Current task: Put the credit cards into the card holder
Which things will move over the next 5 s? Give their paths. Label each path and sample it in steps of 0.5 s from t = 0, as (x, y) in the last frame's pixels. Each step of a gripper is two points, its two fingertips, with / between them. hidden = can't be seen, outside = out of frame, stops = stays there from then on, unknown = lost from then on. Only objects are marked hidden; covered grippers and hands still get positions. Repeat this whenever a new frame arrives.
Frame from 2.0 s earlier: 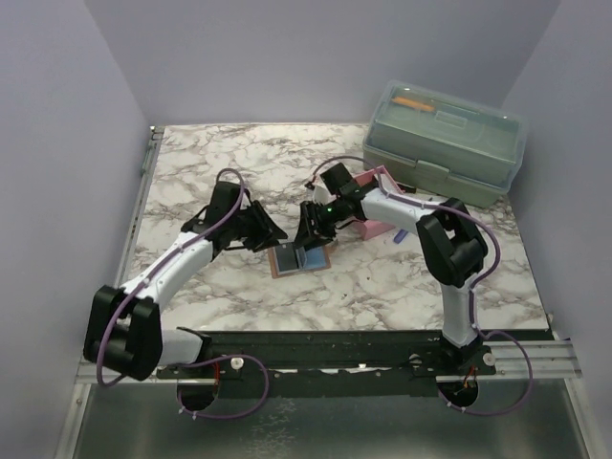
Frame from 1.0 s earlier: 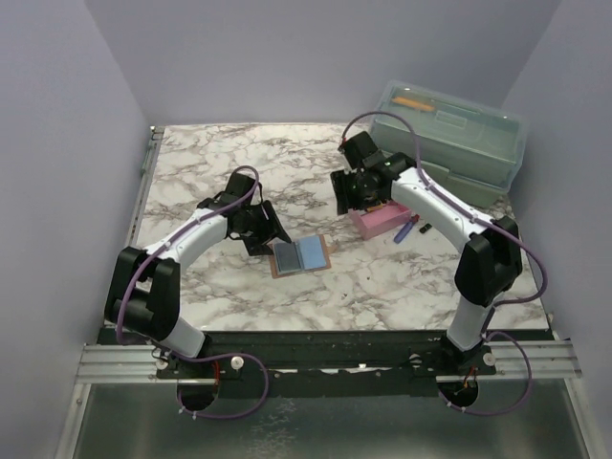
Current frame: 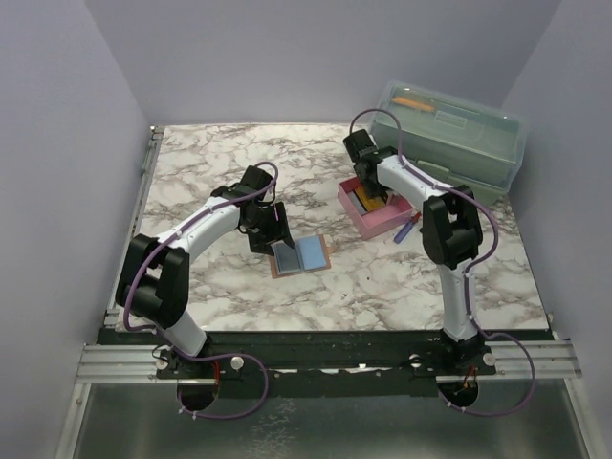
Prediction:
brown card holder with blue sleeves: (300, 256) (300, 256) (300, 256) (300, 256) (300, 256) (303, 255) (310, 251) stops
black credit card: hidden hidden hidden hidden hidden (357, 187) (325, 220) (318, 242) (319, 248) stops
robot's left gripper: (273, 253)/(293, 246) (272, 256)/(292, 250) (270, 257)/(290, 252) (269, 258)/(290, 253) (261, 260)/(282, 251) (268, 267)/(285, 258) (281, 262)/(287, 256) stops
robot's right gripper: (380, 193)/(394, 187) (384, 190)/(393, 185) (388, 187)/(392, 185) (389, 186)/(390, 186) (387, 190)/(387, 190) (371, 187)/(371, 187) (323, 220)/(323, 220) (324, 245)/(324, 245) (323, 251)/(323, 251) stops

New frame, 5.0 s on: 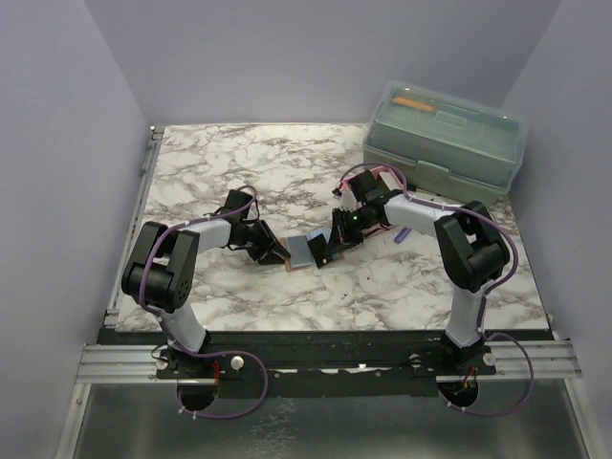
robot's left gripper: (283, 261)/(289, 255) (283, 261)/(288, 255) (273, 262)/(287, 249) (283, 253)/(302, 241) (284, 253)/(297, 246) stops

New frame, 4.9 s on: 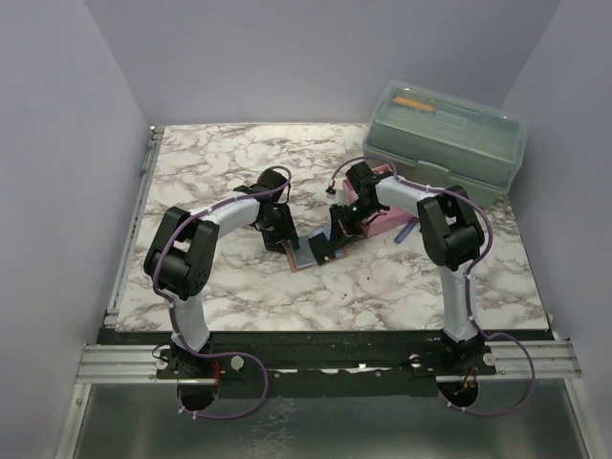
brown card holder with blue sleeves: (316, 249) (315, 250) (315, 251) (313, 251) (310, 253) (310, 251) (306, 246) (302, 241) stops
black credit card: (321, 249) (318, 247) (315, 246) (309, 248) (299, 251) (297, 251) (295, 249) stops
robot's left gripper: (283, 252)/(295, 247) (282, 250)/(295, 246) (282, 250)/(295, 246) (268, 257)/(287, 249) (275, 260)/(282, 256) (276, 260)/(282, 257) (274, 260)/(281, 257) (256, 260)/(271, 252) (269, 256)/(289, 250) stops
robot's right gripper: (329, 251)/(329, 251) (325, 248)/(325, 248) (322, 249)/(322, 249) (320, 246)/(325, 247) (307, 252)/(313, 252) (297, 250)/(310, 251) (284, 239)/(296, 240) (334, 194)/(352, 193) (383, 185)/(397, 180) (389, 187)/(397, 184) (391, 184)/(392, 183)

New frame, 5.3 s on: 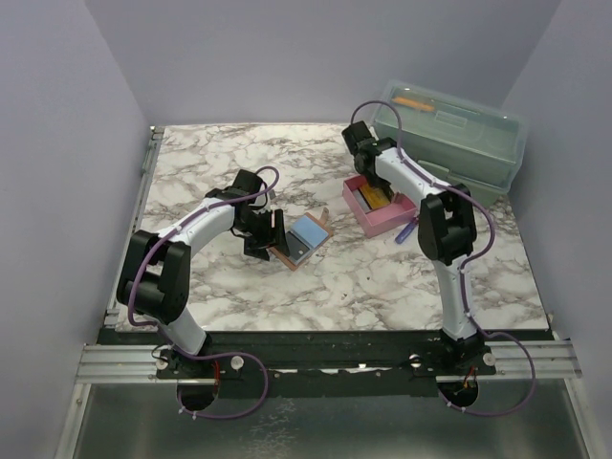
black credit card: hidden hidden hidden hidden hidden hidden hidden (386, 191) (345, 177) (323, 191) (304, 221)
robot's left gripper: (269, 258)/(289, 254) (271, 257)/(290, 251) (271, 258)/(290, 251) (272, 259)/(291, 253) (273, 260)/(292, 254) (273, 260)/(292, 254) (274, 258)/(293, 251) (293, 236)/(308, 222) (318, 195)/(324, 179) (330, 187)/(330, 186) (301, 226)/(301, 226)
robot's right gripper: (391, 182)/(391, 182) (392, 181)/(392, 181) (392, 187)/(394, 186) (390, 188)/(397, 185) (392, 186)/(397, 183) (394, 184)/(395, 184) (394, 185)/(394, 185) (394, 191)/(394, 191) (351, 178)/(351, 178) (338, 184)/(338, 184) (318, 207)/(321, 208)

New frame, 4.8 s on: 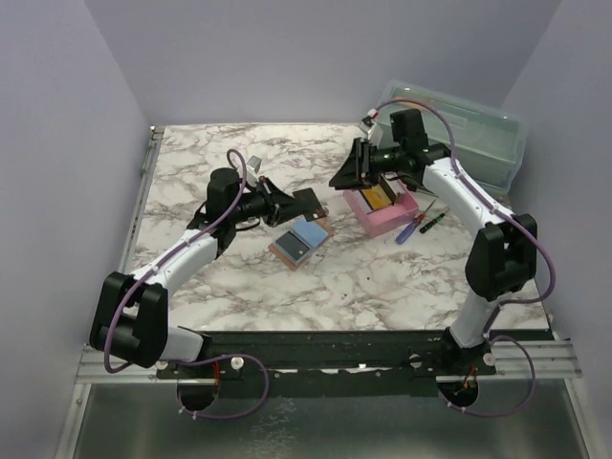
black credit card: (309, 204) (296, 247) (295, 254) (293, 251) (294, 249) (295, 250) (295, 251) (296, 248) (298, 245) stops
robot's left gripper: (309, 207)/(309, 207) (296, 248)/(296, 248) (295, 255)/(295, 255) (293, 253)/(293, 252) (293, 250)/(293, 250) (295, 249)/(295, 249) (295, 252)/(295, 252) (296, 249)/(296, 249) (297, 246)/(297, 246) (300, 245)/(300, 244) (301, 249)/(301, 249)
robot's right gripper: (329, 185)/(334, 188) (314, 223)/(314, 223) (326, 244)/(326, 244) (322, 224)/(331, 225) (324, 219)/(329, 219) (336, 234)/(336, 234) stops

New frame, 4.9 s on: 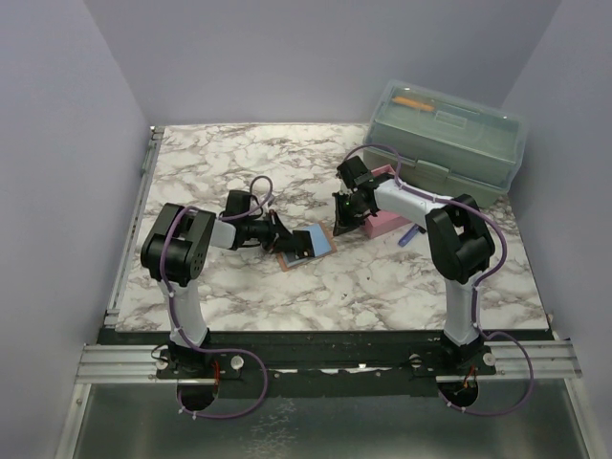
robot's right gripper: (335, 234)/(335, 234) (335, 234)/(335, 234) (336, 234)/(336, 234) (327, 226)/(339, 224) (306, 229)/(324, 224) (318, 240)/(327, 237) (323, 238)/(325, 238) stops

